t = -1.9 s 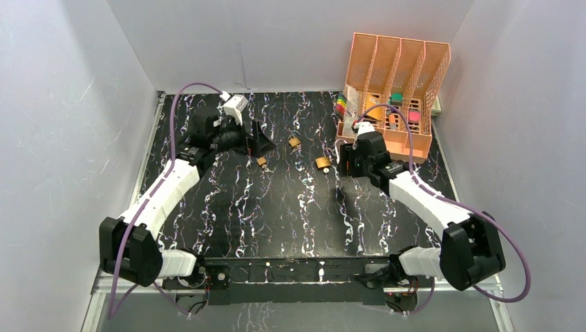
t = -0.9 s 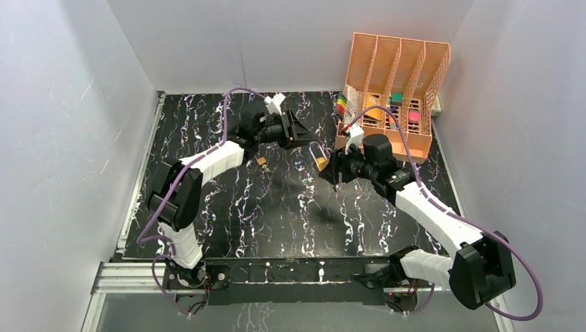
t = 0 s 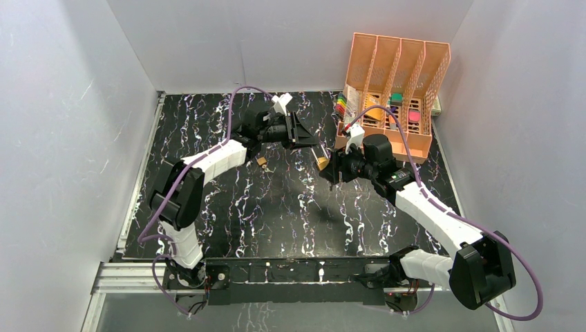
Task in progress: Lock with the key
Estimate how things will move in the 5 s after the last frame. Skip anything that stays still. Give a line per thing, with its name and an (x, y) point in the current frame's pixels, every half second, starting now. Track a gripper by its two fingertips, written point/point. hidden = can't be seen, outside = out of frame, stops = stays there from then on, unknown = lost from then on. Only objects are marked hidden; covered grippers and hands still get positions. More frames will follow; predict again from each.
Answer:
large brass padlock: (320, 159) (305, 152) (276, 139) (218, 115) (238, 108) (247, 111) (249, 114) (248, 117) (247, 115) (238, 109) (208, 102)
robot's left gripper: (316, 144)/(320, 142) (319, 145)/(320, 144) (266, 120)/(267, 120) (207, 99)/(209, 99) (227, 92)/(228, 92) (234, 96)/(234, 96) (235, 96)/(235, 96) (235, 99)/(235, 99) (233, 91)/(233, 91) (210, 77)/(210, 77) (183, 100)/(184, 99)
robot's right gripper: (320, 172)/(332, 167) (321, 173)/(333, 167) (327, 149)/(349, 138) (322, 157)/(341, 146) (304, 157)/(318, 142) (277, 147)/(284, 128) (256, 146)/(260, 128) (251, 134)/(251, 134) (252, 129)/(252, 129) (259, 148)/(259, 148) (247, 140)/(247, 140)

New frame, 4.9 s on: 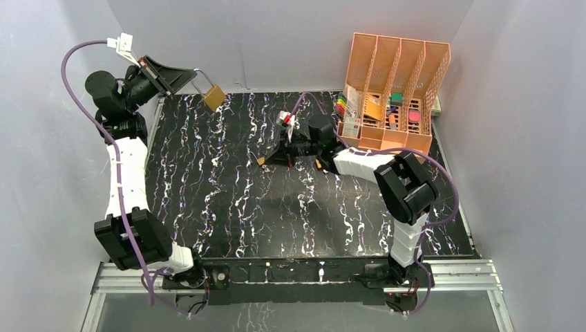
large brass padlock: (211, 93) (197, 138) (202, 141) (207, 141) stops
small long-shackle brass padlock: (260, 160) (260, 160) hidden hidden hidden (260, 160) (260, 160) (260, 160) (265, 166) stops
robot's left gripper: (195, 70)/(195, 70) (185, 121)/(187, 121) (203, 129)/(204, 128) (201, 126)/(203, 126) (193, 121)/(205, 120) (182, 105)/(206, 102) (194, 120)/(215, 114) (192, 125)/(211, 119) (192, 124)/(210, 118) (184, 122)/(199, 114) (184, 122)/(198, 114)
robot's right gripper: (264, 161)/(264, 161) (229, 127)/(229, 127) (232, 146)/(232, 146) (221, 145)/(223, 144) (214, 148)/(228, 143) (246, 126)/(265, 116) (256, 170)/(271, 157) (256, 167)/(269, 157) (265, 168)/(266, 167) (273, 173)/(276, 170) (273, 173)/(277, 170)

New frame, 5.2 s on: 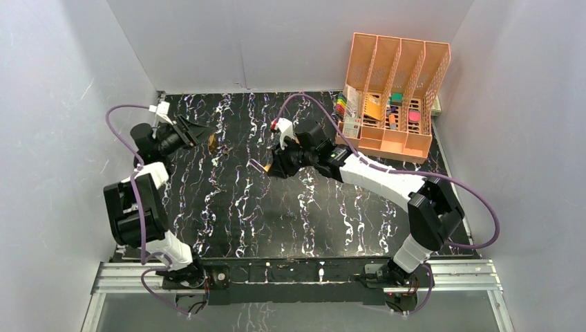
small long-shackle brass padlock: (262, 167) (271, 178) (270, 179) (269, 174) (270, 168) (271, 167) (272, 166) (274, 161) (277, 139) (276, 129) (275, 126)
robot's left gripper: (209, 132)/(216, 128) (237, 132)/(238, 141) (260, 156)/(253, 170) (264, 158)/(258, 169) (263, 159)/(259, 166) (263, 160)/(260, 164) (262, 161)/(262, 162) (265, 150)/(265, 151) (264, 131)/(264, 132) (262, 127)/(262, 128) (261, 125)/(261, 126)
robot's right gripper: (269, 172)/(272, 168) (276, 183)/(279, 180) (277, 186)/(279, 183) (276, 179)/(278, 176) (279, 176)/(281, 173) (280, 175)/(281, 172) (279, 176)/(281, 173) (277, 167)/(286, 153) (291, 167)/(301, 143) (279, 162)/(284, 139) (280, 154)/(289, 133)

